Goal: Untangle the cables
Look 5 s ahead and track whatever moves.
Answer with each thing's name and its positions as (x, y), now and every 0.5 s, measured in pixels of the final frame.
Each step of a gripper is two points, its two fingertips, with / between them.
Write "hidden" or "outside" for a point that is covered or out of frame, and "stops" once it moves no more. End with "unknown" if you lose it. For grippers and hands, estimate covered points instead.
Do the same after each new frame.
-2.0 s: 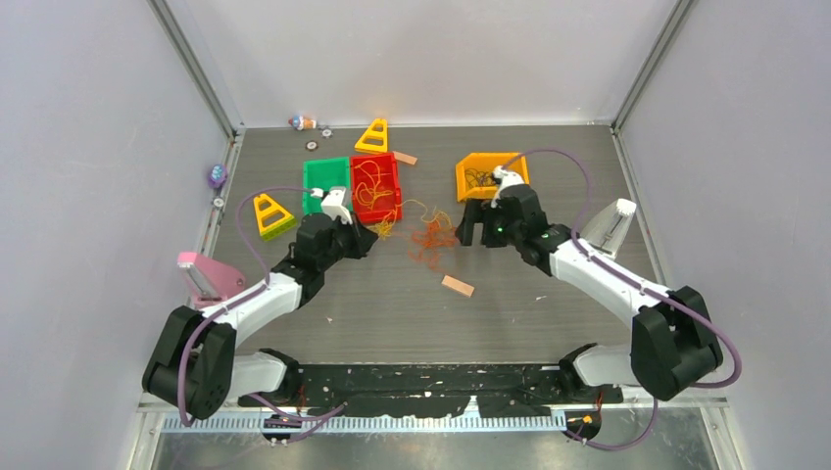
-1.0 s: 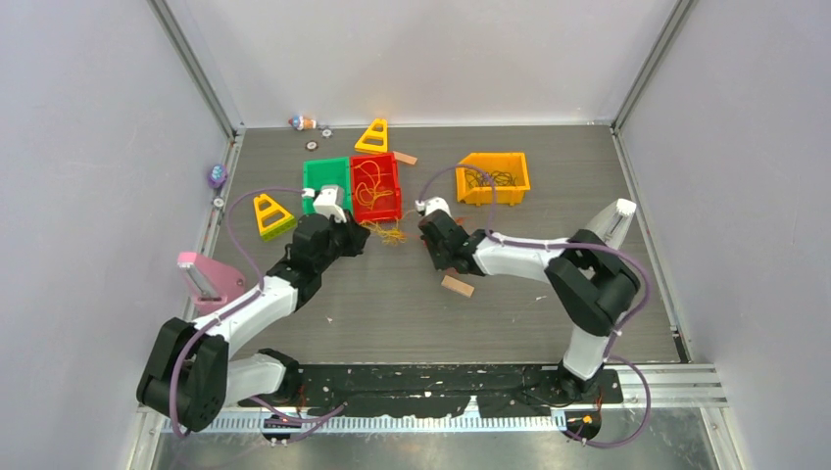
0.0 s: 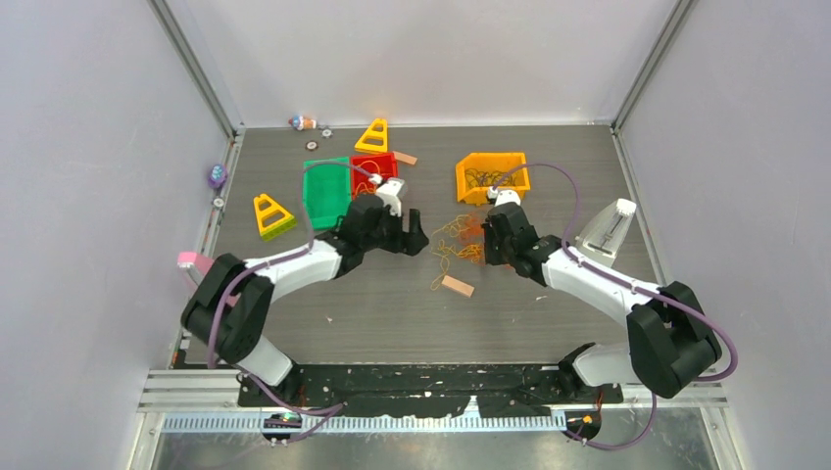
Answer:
long yellow cable: (448, 248) (448, 248) (446, 247) (443, 245) (441, 244) (441, 245) (438, 247) (423, 222) (382, 208) (340, 200) (352, 201)
orange cable: (473, 235) (474, 236) (474, 236) (473, 235) (473, 235) (473, 235) (473, 235) (470, 236) (472, 235) (450, 245) (469, 241)
orange cable: (479, 241) (480, 243) (480, 243) (480, 243) (480, 243) (480, 243) (480, 243) (484, 246) (494, 250) (522, 251) (519, 253)
short yellow cable: (470, 249) (470, 249) (470, 249) (470, 249) (470, 249) (470, 249) (470, 249) (466, 245) (478, 254) (505, 257) (501, 258)
robot's left gripper: (402, 233)/(427, 239) (425, 245)/(449, 257) (434, 259)/(434, 259) (377, 229)/(378, 229) (401, 248)/(432, 262) (415, 249)/(438, 262) (430, 258)/(430, 258) (382, 226)/(382, 227) (305, 195)/(305, 195) (258, 184)/(259, 184) (292, 172)/(293, 172)
robot's right gripper: (488, 250)/(488, 250) (493, 243)/(494, 243) (500, 246)/(501, 246) (498, 248)/(525, 252) (483, 253)/(515, 256) (482, 254)/(515, 257) (483, 250)/(516, 254) (489, 247)/(512, 250) (523, 252)/(524, 252) (565, 257)/(566, 258) (518, 242)/(551, 254)

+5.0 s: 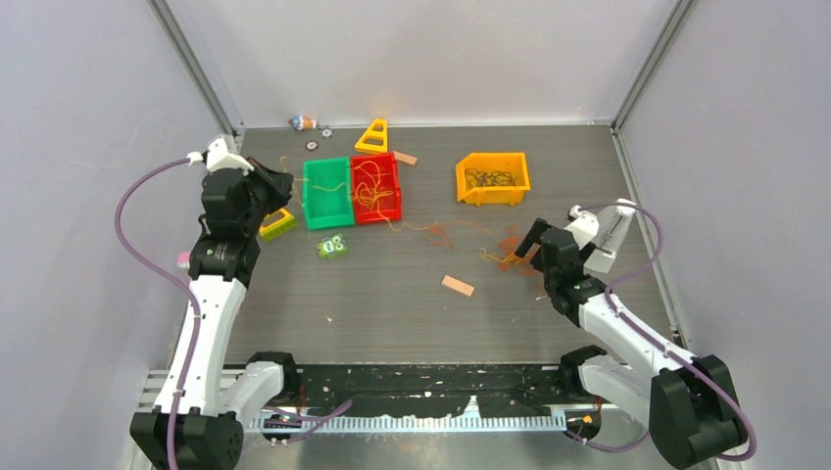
long yellow cable: (352, 201) (352, 200) (349, 192) (277, 156) (297, 177) (310, 178) (313, 164) (337, 160) (354, 171) (367, 182) (370, 188)
orange cable: (467, 240) (485, 249) (497, 256) (516, 251) stops
orange cable: (518, 252) (527, 267) (531, 274) (539, 272) stops
short yellow cable: (501, 258) hidden hidden (519, 261) stops
robot's left gripper: (290, 175)/(290, 175) (290, 167)/(291, 167) (283, 161)/(284, 161) (244, 162)/(244, 161) (258, 158)/(259, 157) (259, 130)/(259, 129) (275, 115)/(275, 115) (315, 110)/(316, 110) (333, 116)/(334, 115) (355, 146)/(355, 146) (360, 174)/(360, 174)
robot's right gripper: (526, 241)/(559, 256) (451, 233)/(486, 225) (439, 251)/(461, 240) (496, 243)/(497, 243) (498, 237)/(499, 237) stops

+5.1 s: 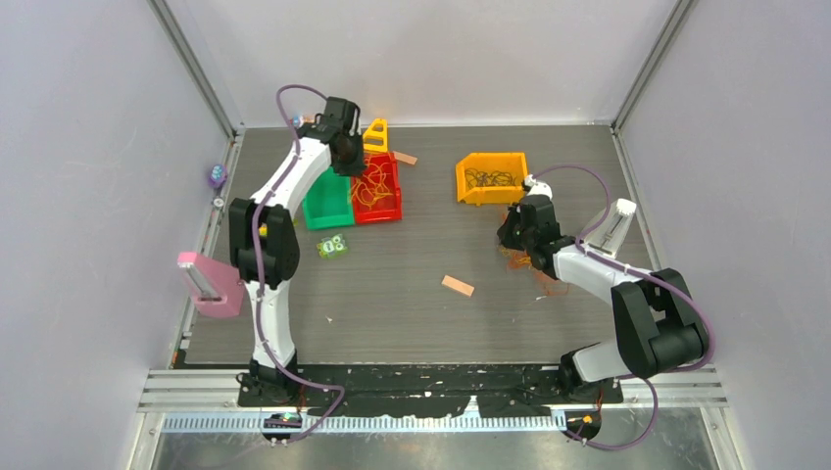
orange cable: (515, 247) (515, 247) (513, 247) (510, 246) (506, 248) (496, 255) (495, 262) (494, 261) (484, 257) (448, 239) (379, 233)
orange cable: (540, 271) (540, 271) (540, 271) (540, 271) (536, 271) (524, 271) (521, 273) (518, 271) (513, 269) (512, 259) (519, 258)
short yellow cable: (518, 260) (518, 260) (520, 259) (522, 258) (515, 261) (492, 268) (483, 272) (483, 271) (484, 271) (491, 270) (503, 268)
robot's left gripper: (362, 175)/(363, 175) (382, 190)/(383, 190) (359, 180)/(382, 177) (375, 222)/(410, 229) (397, 231)/(428, 246) (425, 231)/(451, 244) (452, 244)/(477, 259) (461, 257)/(472, 264) (458, 265)/(459, 265) (413, 234)/(413, 234) (336, 208)/(337, 208)
robot's right gripper: (499, 232)/(500, 232) (499, 232)/(500, 232) (492, 229)/(512, 233) (514, 239)/(546, 249) (510, 249)/(519, 251) (488, 251)/(490, 251) (489, 257)/(491, 257) (491, 249)/(513, 253) (502, 257)/(535, 265) (526, 264)/(530, 265) (550, 256)/(551, 257)

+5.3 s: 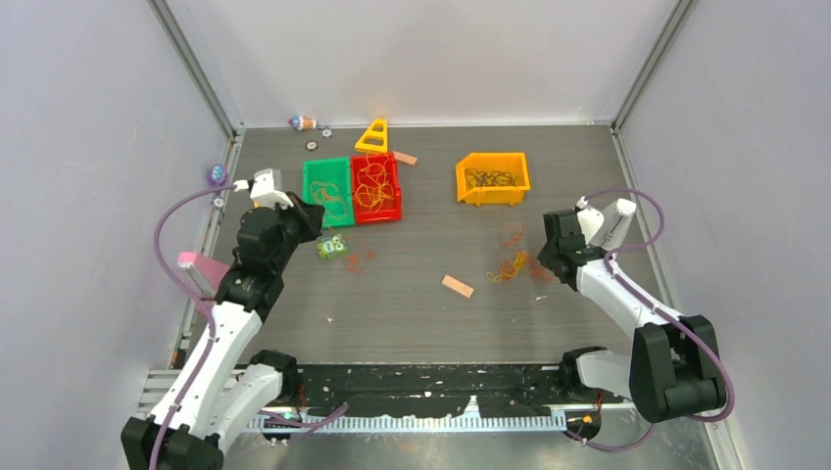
orange cable: (341, 231) (327, 211) (312, 186) (307, 171) (305, 161) (317, 177) (330, 194) stops
orange cable: (523, 258) (523, 258) (513, 264) (510, 266) (510, 266) (510, 266) (510, 266) (510, 266) (508, 267) (497, 265) (487, 260)
short yellow cable: (509, 267) (506, 270) (502, 273) (501, 274) (501, 274) (501, 274) (501, 274) (501, 274) (501, 276) (496, 276) (490, 273)
robot's left gripper: (320, 206)/(321, 206) (306, 190)/(307, 190) (289, 165)/(290, 165) (267, 144)/(267, 144) (279, 123)/(279, 123) (298, 147)/(299, 147) (325, 191)/(327, 190) (333, 188)/(369, 184) (375, 238)/(409, 249) (390, 235)/(422, 249) (408, 237)/(438, 252)
robot's right gripper: (551, 258)/(551, 259) (524, 244)/(553, 257) (498, 246)/(530, 252) (494, 245)/(526, 250) (495, 244)/(527, 249) (497, 244)/(529, 250) (499, 243)/(532, 249) (501, 243)/(534, 250) (497, 244)/(529, 250) (452, 252)/(478, 250) (481, 240)/(511, 243)

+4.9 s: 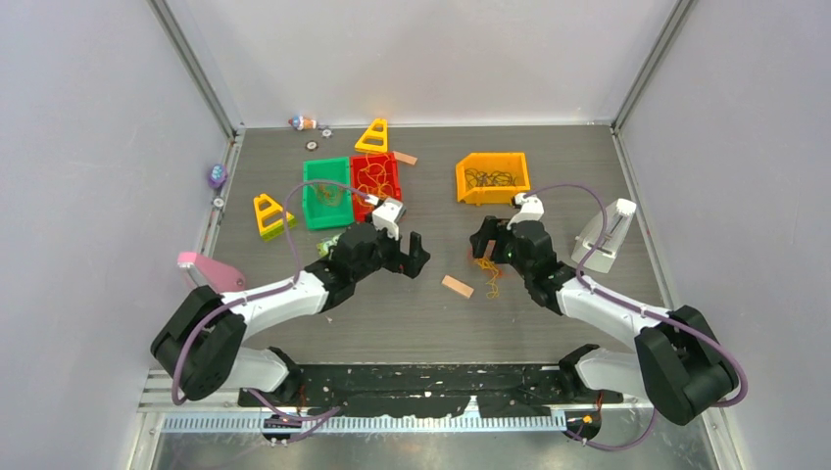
orange cable: (487, 261) (486, 257) (486, 259) (485, 263) (474, 266) (464, 270) (461, 269) (460, 265) (455, 258) (438, 246) (404, 221)
short yellow cable: (490, 273) (490, 273) (490, 273) (486, 273) (475, 274) (464, 275) (461, 275) (459, 276) (453, 272) (441, 270) (417, 261)
robot's left gripper: (400, 239)/(429, 254) (416, 245)/(443, 259) (440, 242)/(463, 254) (430, 254)/(455, 269) (412, 230)/(443, 246) (427, 234)/(451, 246) (450, 241)/(456, 245) (455, 242)/(455, 242) (448, 236)/(449, 236) (423, 215)/(424, 215) (370, 172)/(371, 172)
robot's right gripper: (472, 238)/(501, 239) (487, 240)/(513, 243) (488, 247)/(510, 249) (490, 246)/(506, 248) (480, 245)/(481, 244) (460, 250)/(460, 249) (456, 251)/(457, 251) (449, 255)/(464, 244) (432, 273)/(453, 258) (445, 262)/(460, 258) (488, 251)/(498, 252)

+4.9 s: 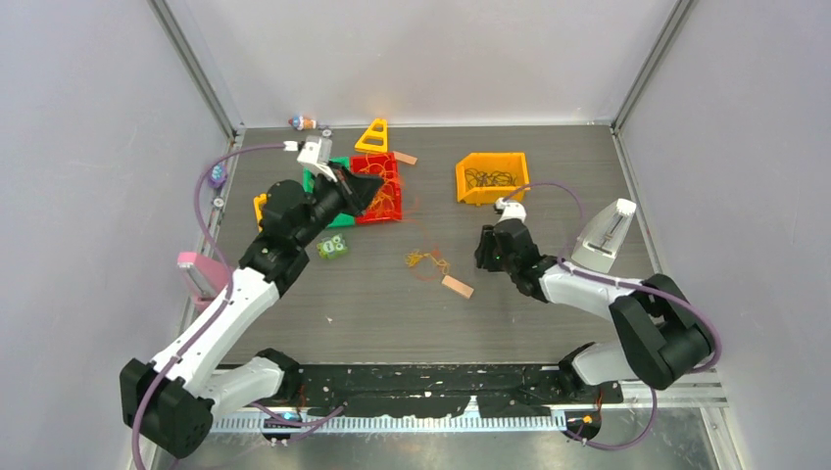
orange cable: (412, 227) (387, 208) (382, 189) (374, 154) (341, 149) (324, 109) (316, 87) (318, 118) (312, 117) (311, 122) (322, 179)
short yellow cable: (427, 261) (394, 261) (384, 254) (362, 247) (351, 244) stops
robot's left gripper: (382, 179)/(382, 179) (369, 167)/(369, 167) (370, 153)/(371, 153) (345, 100)/(345, 101) (321, 96)/(322, 96) (306, 79)/(307, 78) (292, 42)/(293, 42) (302, 87)/(302, 86) (295, 79)/(296, 79) (296, 95)/(297, 95) (306, 147)/(307, 147)
robot's right gripper: (476, 253)/(488, 253) (451, 262)/(478, 255) (388, 266)/(410, 245) (376, 252)/(387, 247) (449, 243)/(450, 243) (458, 234)/(461, 233) stops

